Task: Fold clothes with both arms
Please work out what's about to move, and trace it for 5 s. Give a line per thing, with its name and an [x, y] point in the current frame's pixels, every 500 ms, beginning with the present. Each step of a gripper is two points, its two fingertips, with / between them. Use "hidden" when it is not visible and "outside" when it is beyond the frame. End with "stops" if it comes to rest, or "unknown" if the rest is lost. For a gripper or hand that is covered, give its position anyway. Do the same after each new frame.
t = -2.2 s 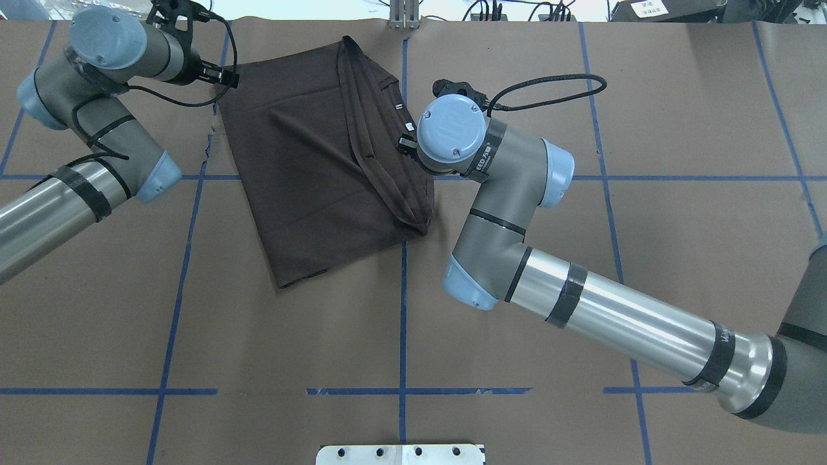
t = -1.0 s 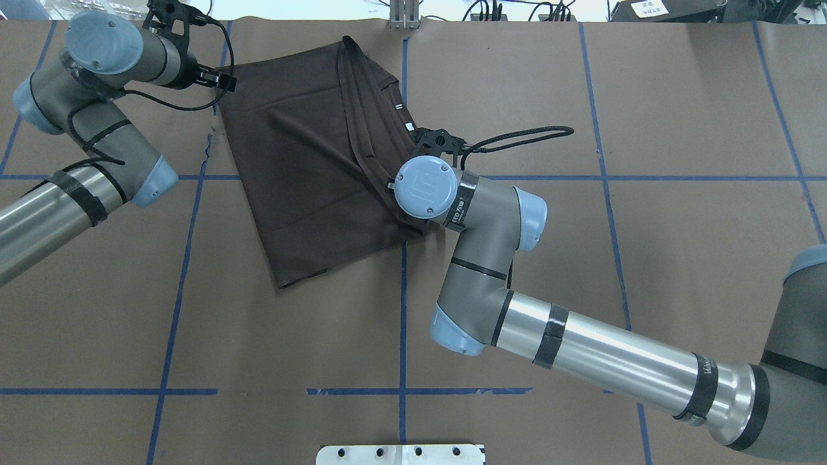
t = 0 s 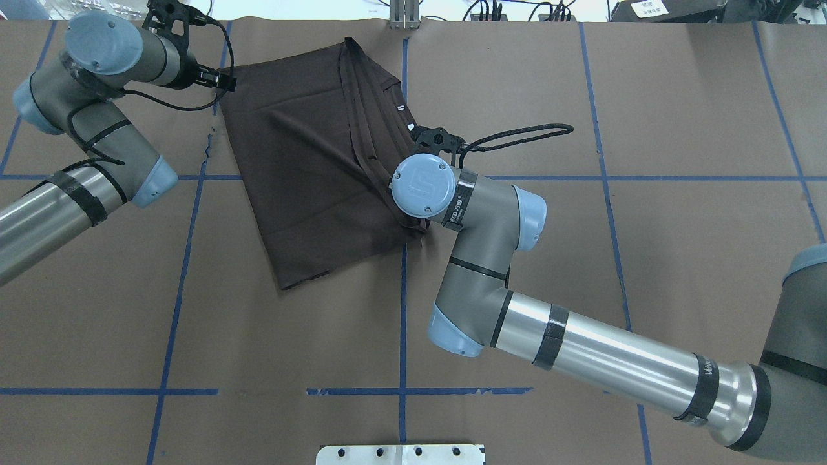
dark brown t-shirt: [328, 159] [356, 198] [383, 236] [397, 256] [397, 256] [397, 256] [397, 256] [397, 256] [397, 256] [399, 256] [403, 262]
robot's right gripper: [422, 198]/[423, 199] [438, 257]/[439, 257] [475, 322]/[476, 323] [468, 325]/[493, 328] [445, 343]/[496, 335] [452, 360]/[482, 350] [455, 367]/[477, 358] [464, 367]/[466, 366] [466, 365]/[466, 365] [494, 364]/[494, 364] [504, 383]/[505, 383]

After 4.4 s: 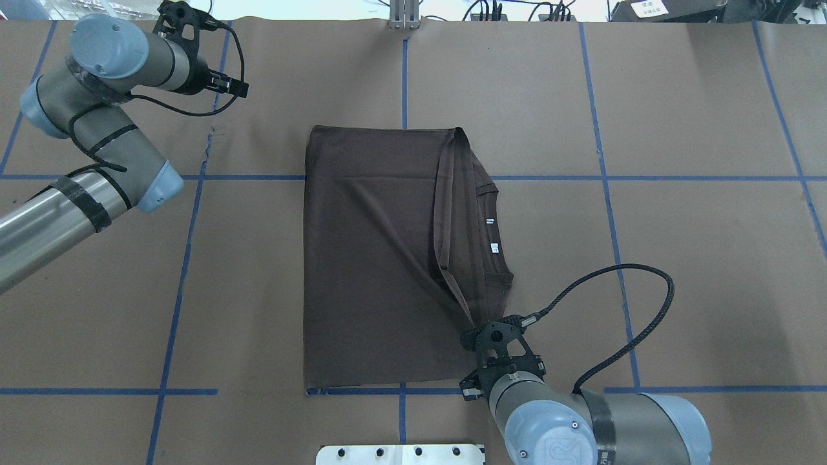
dark brown t-shirt: [398, 256] [403, 262] [407, 267] stops
robot's left gripper: [202, 77]/[244, 91] [203, 78]/[244, 91] [210, 79]/[251, 92] [245, 130]/[286, 136] [283, 255]/[323, 253] [302, 343]/[333, 334] [314, 374]/[332, 366] [318, 389]/[336, 381] [322, 395]/[338, 389] [335, 393]/[336, 392] [341, 393]/[342, 393]
robot's right gripper: [490, 363]/[491, 363] [504, 382]/[504, 381] [484, 378]/[506, 375] [471, 333]/[520, 335] [486, 276]/[532, 291] [494, 261]/[539, 279] [495, 260]/[540, 278] [496, 260]/[541, 278] [496, 260]/[541, 278] [496, 261]/[540, 280] [474, 265]/[518, 288]

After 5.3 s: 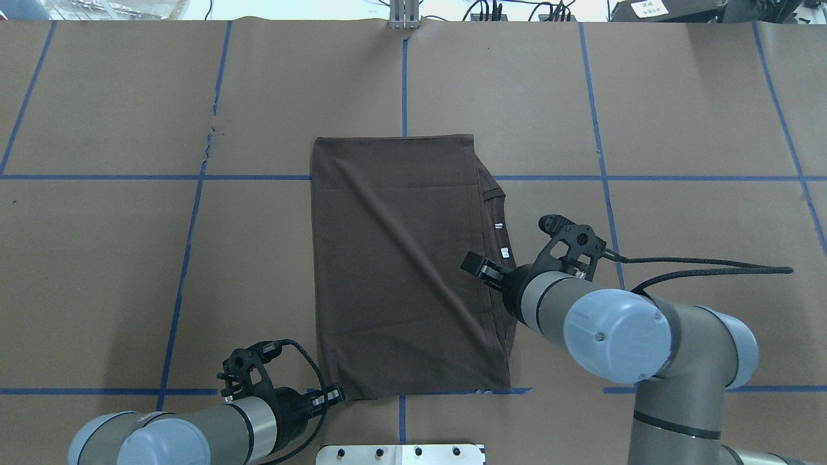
dark brown t-shirt: [408, 269] [411, 268] [411, 267] [411, 267] [412, 268] [414, 269] [414, 271] [407, 286] [399, 293] [398, 274] [397, 265]
robot's left gripper: [345, 394]/[346, 393] [350, 394]/[351, 394] [350, 395]/[351, 394] [350, 394]/[351, 394] [351, 394]/[352, 394] [351, 394]/[352, 394] [351, 392]/[353, 392] [338, 396]/[339, 396] [328, 376]/[330, 376] [328, 282]/[329, 282] [316, 235]/[317, 235]
robot's right gripper: [468, 287]/[513, 308] [474, 325]/[519, 341] [478, 344]/[517, 356] [480, 348]/[513, 358] [483, 349]/[511, 357] [492, 349]/[501, 352] [489, 342]/[492, 343] [483, 337]/[486, 338] [484, 332]/[488, 333] [473, 270]/[476, 271] [454, 230]/[457, 231]

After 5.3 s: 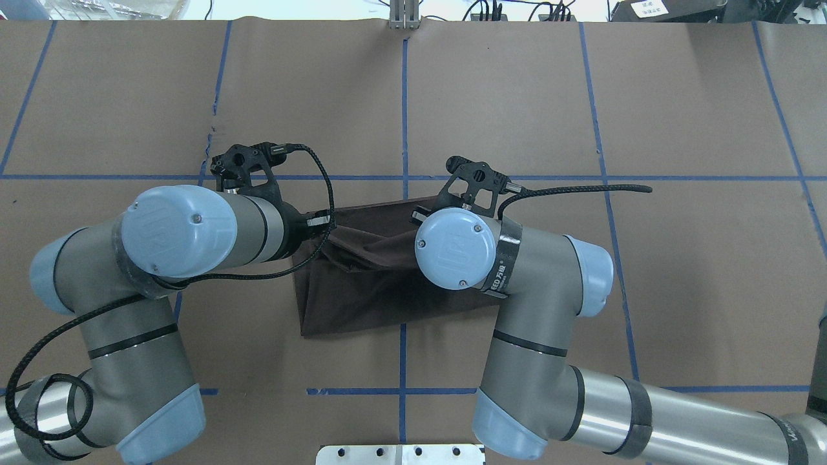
robot's left gripper: [313, 225]/[314, 225] [310, 224]/[312, 224] [293, 215]/[320, 214] [267, 197]/[317, 200] [267, 195]/[317, 199] [268, 195]/[318, 198] [267, 195]/[317, 198] [274, 200]/[323, 202] [299, 202]/[338, 196] [318, 199]/[337, 196] [328, 206]/[341, 203]
robot's right gripper: [445, 220]/[447, 221] [445, 216]/[448, 217] [421, 206]/[452, 216] [390, 234]/[439, 242] [391, 266]/[440, 265] [410, 241]/[456, 239] [415, 170]/[461, 171] [428, 105]/[474, 112] [442, 93]/[489, 102] [450, 98]/[497, 106] [452, 100]/[498, 108]

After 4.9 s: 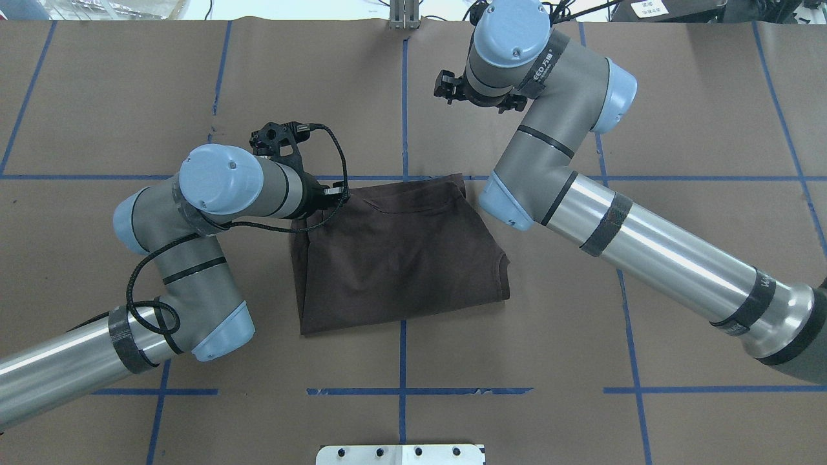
dark brown t-shirt: [395, 254] [395, 254] [395, 254] [395, 254] [395, 254] [395, 254] [395, 254] [394, 254] [363, 240] [354, 236] [354, 236]
robot's left gripper: [326, 204]/[341, 201] [328, 207]/[338, 205] [328, 205]/[328, 205] [305, 209]/[327, 207] [302, 211]/[319, 210] [301, 212]/[317, 211] [298, 214]/[312, 213] [303, 209]/[303, 209] [275, 192]/[275, 192] [260, 182]/[268, 183] [228, 160]/[265, 169]
robot's right gripper: [451, 100]/[498, 108] [453, 101]/[499, 109] [454, 102]/[500, 110] [454, 102]/[500, 110] [453, 102]/[500, 110] [454, 103]/[501, 111] [455, 104]/[501, 112] [455, 104]/[501, 112] [456, 104]/[502, 112] [459, 103]/[505, 109] [513, 107]/[560, 107]

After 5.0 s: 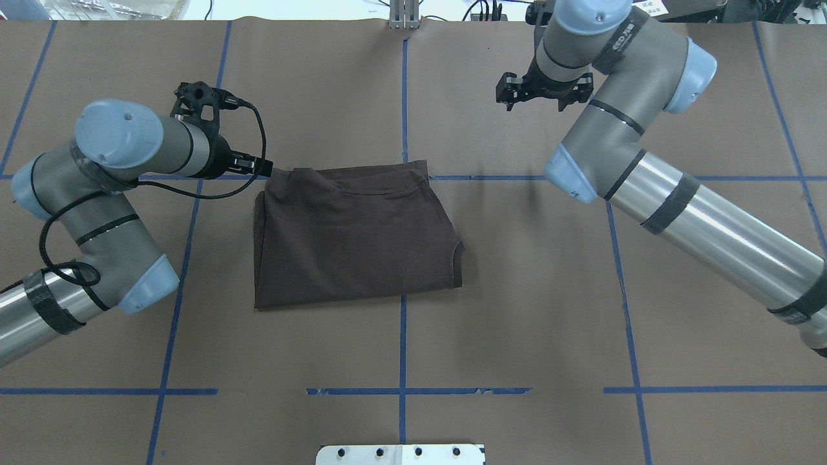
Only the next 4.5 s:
robot's left gripper: [228, 161]/[265, 169] [141, 127]/[185, 146] outside/[37, 136] outside outside outside outside outside stops
robot's right gripper: [513, 107]/[560, 107] [662, 125]/[710, 113] outside outside outside stops

